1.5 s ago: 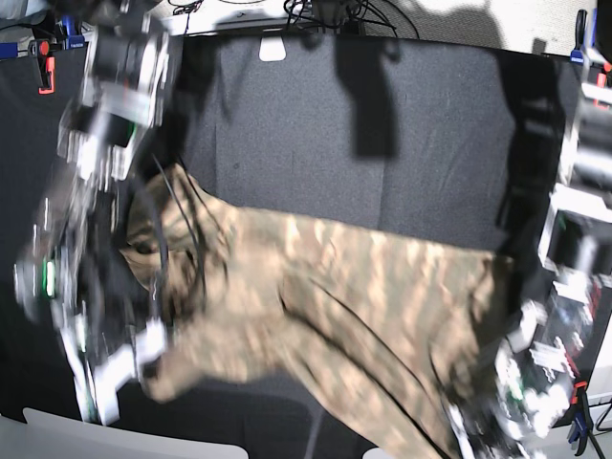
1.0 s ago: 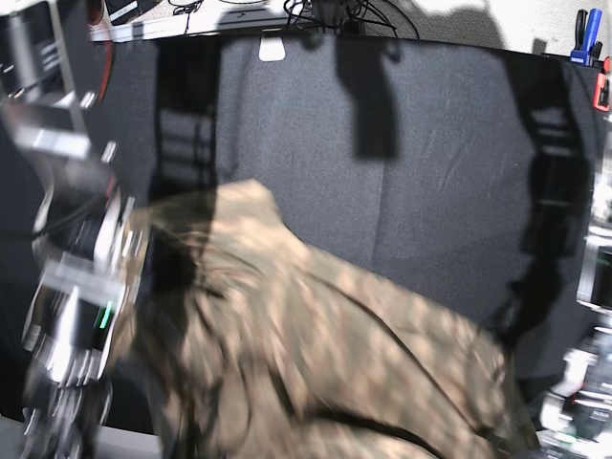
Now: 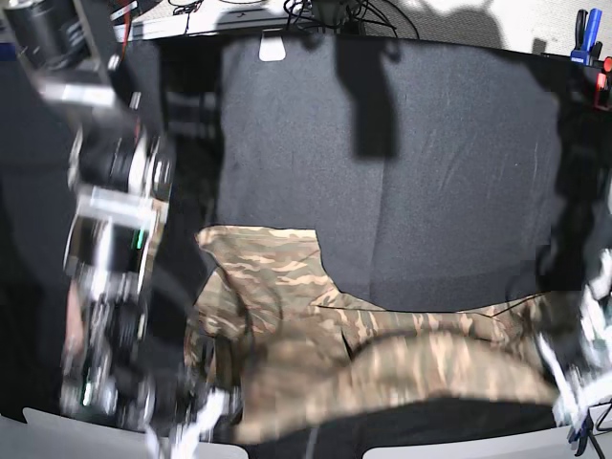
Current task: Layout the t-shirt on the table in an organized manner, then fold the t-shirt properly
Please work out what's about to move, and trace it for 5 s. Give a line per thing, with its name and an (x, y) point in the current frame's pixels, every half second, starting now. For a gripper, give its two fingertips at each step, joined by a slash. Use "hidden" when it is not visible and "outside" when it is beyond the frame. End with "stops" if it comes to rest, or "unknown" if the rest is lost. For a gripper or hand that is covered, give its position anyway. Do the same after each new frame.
camouflage t-shirt: (354, 337) (354, 328) (354, 320) (354, 295) (354, 269) (350, 243) (334, 217) (319, 195) (314, 191) (310, 187) (310, 187)
robot's left gripper: (560, 387)/(559, 387) (570, 323)/(569, 323) (571, 296)/(571, 296) (580, 207)/(579, 207) (579, 180)/(579, 180) (563, 184)/(563, 184) (542, 133)/(542, 133) (548, 131)/(548, 131) (553, 131)/(553, 131) (535, 297)/(517, 285) (495, 333)/(478, 324)
robot's right gripper: (233, 416)/(232, 416) (207, 360)/(206, 361) (177, 370)/(176, 371) (190, 260)/(189, 260) (142, 232)/(141, 232) (127, 186)/(126, 186) (130, 134)/(130, 134) (55, 138)/(54, 138) (54, 145)/(44, 144) (34, 233)/(19, 228) (68, 312)/(48, 310)

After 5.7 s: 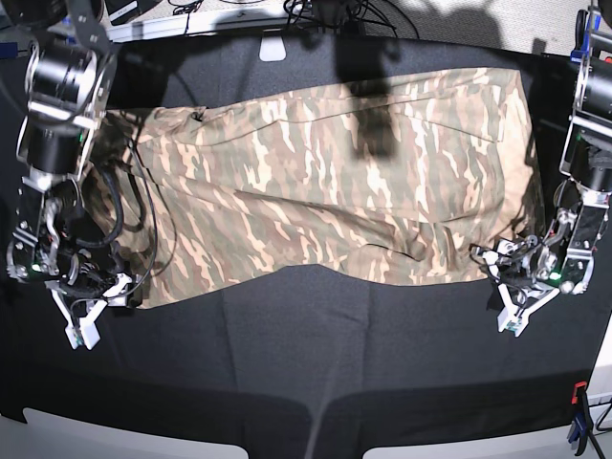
camouflage t-shirt: (310, 187) (310, 187) (310, 187) (310, 187) (310, 188) (310, 189) (310, 189) (310, 189) (308, 191) (305, 197) (304, 199)
robot's left gripper: (500, 269)/(486, 262) (487, 255)/(479, 251) (485, 249)/(481, 247) (485, 249)/(481, 248) (487, 272)/(487, 272) (482, 309)/(481, 309) (442, 267)/(442, 267) (443, 268)/(442, 267) (447, 277)/(447, 277) (457, 320)/(456, 320) (566, 307)/(547, 302)
robot's right gripper: (139, 297)/(117, 299) (186, 287)/(170, 289) (146, 311)/(126, 313) (146, 281)/(132, 282) (135, 345)/(134, 345) (137, 338)/(134, 338) (144, 304)/(123, 304) (147, 288)/(127, 287) (152, 311)/(150, 311) (140, 370)/(138, 370) (144, 355)/(142, 355)

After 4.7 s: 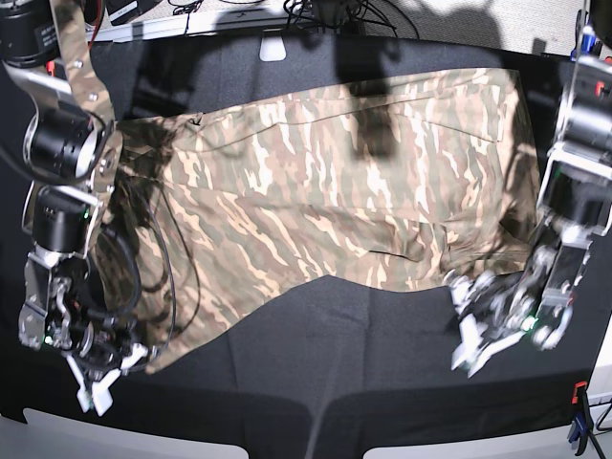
camouflage t-shirt: (304, 199) (304, 199) (304, 199) (304, 199) (304, 199) (309, 191) (314, 183) (284, 159) (270, 145) stops
robot's left gripper: (478, 296)/(478, 295) (572, 293)/(553, 291) (545, 267)/(530, 273) (531, 257)/(520, 261) (518, 267)/(518, 267) (510, 283)/(510, 283) (503, 217)/(502, 217) (533, 124)/(533, 124) (537, 103)/(536, 103) stops
robot's right gripper: (144, 355)/(142, 355) (148, 357)/(146, 357) (151, 345)/(149, 345) (151, 344)/(149, 344) (141, 354)/(139, 355) (127, 330)/(125, 330) (75, 254)/(72, 254) (41, 161)/(39, 161) (44, 138)/(33, 137) (18, 212)/outside (160, 268)/(136, 272)

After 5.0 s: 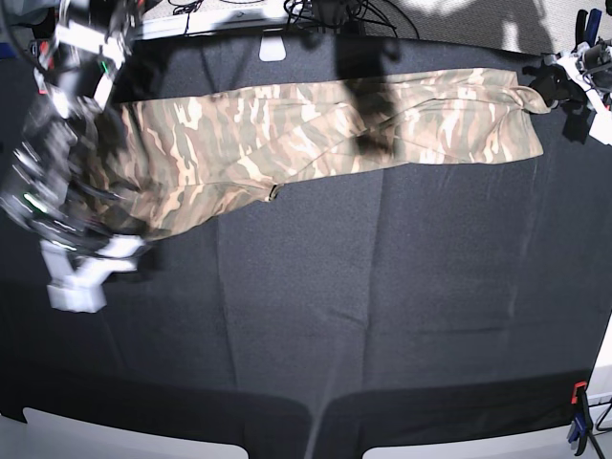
robot's left gripper: (536, 105)/(536, 105) (536, 105)/(535, 105) (536, 105)/(535, 105) (539, 123)/(539, 123) (538, 135)/(538, 135) (519, 121)/(518, 121) stops
robot's right gripper: (160, 268)/(136, 272) (144, 263)/(122, 266) (143, 221)/(130, 224) (142, 270)/(142, 270) (129, 306)/(128, 306) (149, 230)/(133, 234) (155, 245)/(155, 245) (120, 271)/(106, 275) (145, 229)/(134, 238) (157, 226)/(145, 235) (147, 224)/(136, 232)

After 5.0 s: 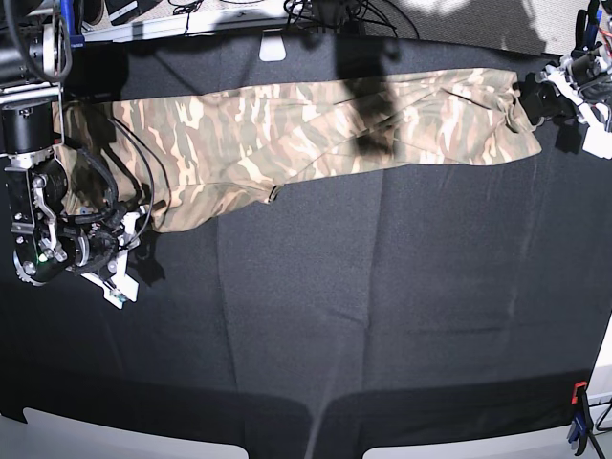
robot's right gripper: (147, 224)/(136, 232) (172, 218)/(171, 218) (175, 233)/(172, 236) (182, 220)/(170, 228) (183, 212)/(172, 222) (198, 231)/(188, 247) (181, 217)/(171, 233) (171, 209)/(161, 223) (164, 218)/(164, 218) (170, 244)/(170, 244) (181, 211)/(166, 228)

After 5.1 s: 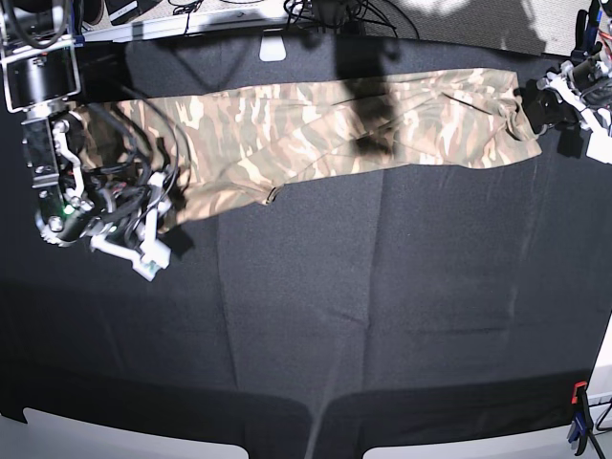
camouflage t-shirt: (268, 142) (268, 143) (268, 143) (268, 143) (269, 143) (274, 153) (288, 180) (297, 203) (292, 213) (266, 248) (231, 271)
robot's left gripper: (522, 132)/(522, 131) (522, 132)/(522, 132) (523, 133)/(522, 132) (523, 133)/(522, 132) (523, 132)/(522, 132) (523, 134)/(523, 134) (542, 199)/(541, 199) (564, 261)/(564, 261) (518, 286)/(518, 286) (526, 348)/(526, 348) (529, 357)/(528, 357)
robot's right gripper: (179, 200)/(164, 216) (179, 263)/(179, 263) (185, 254)/(178, 261) (184, 241)/(163, 263) (194, 202)/(183, 211) (187, 235)/(187, 235) (172, 312)/(171, 312) (165, 355)/(164, 356) (156, 331)/(155, 331) (140, 400)/(139, 401) (125, 429)/(124, 429)

